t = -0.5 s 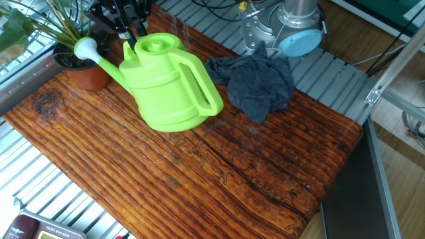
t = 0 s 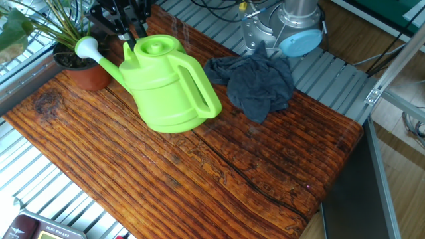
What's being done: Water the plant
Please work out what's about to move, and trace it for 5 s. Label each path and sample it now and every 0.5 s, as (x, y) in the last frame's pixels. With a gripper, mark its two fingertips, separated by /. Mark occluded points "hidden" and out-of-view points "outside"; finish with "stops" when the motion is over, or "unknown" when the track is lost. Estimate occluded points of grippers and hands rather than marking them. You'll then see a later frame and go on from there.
green watering can: (161, 84) (160, 88) (159, 92) (157, 96) (154, 103) (152, 109) (149, 112) (150, 119) (151, 126) (149, 129) (148, 131)
gripper: (146, 43)/(145, 43) (145, 46)/(144, 46) (143, 51)/(143, 51) (141, 57)/(141, 57) (139, 65)/(139, 65) (136, 70)/(135, 70) (132, 74)/(132, 74) (135, 82)/(134, 82) (136, 89)/(135, 90) (136, 94)/(135, 94) (136, 97)/(136, 98)

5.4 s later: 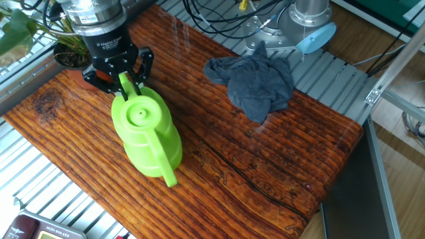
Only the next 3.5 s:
green watering can: (146, 131) (148, 130) (149, 129) (150, 129) (152, 128) (156, 128) stops
gripper: (135, 98)/(135, 98) (132, 94)/(132, 94) (137, 95)/(136, 96) (141, 99)/(141, 99) (144, 100)/(143, 100) (147, 100)/(147, 100) (158, 101)/(145, 105) (165, 101)/(144, 107)

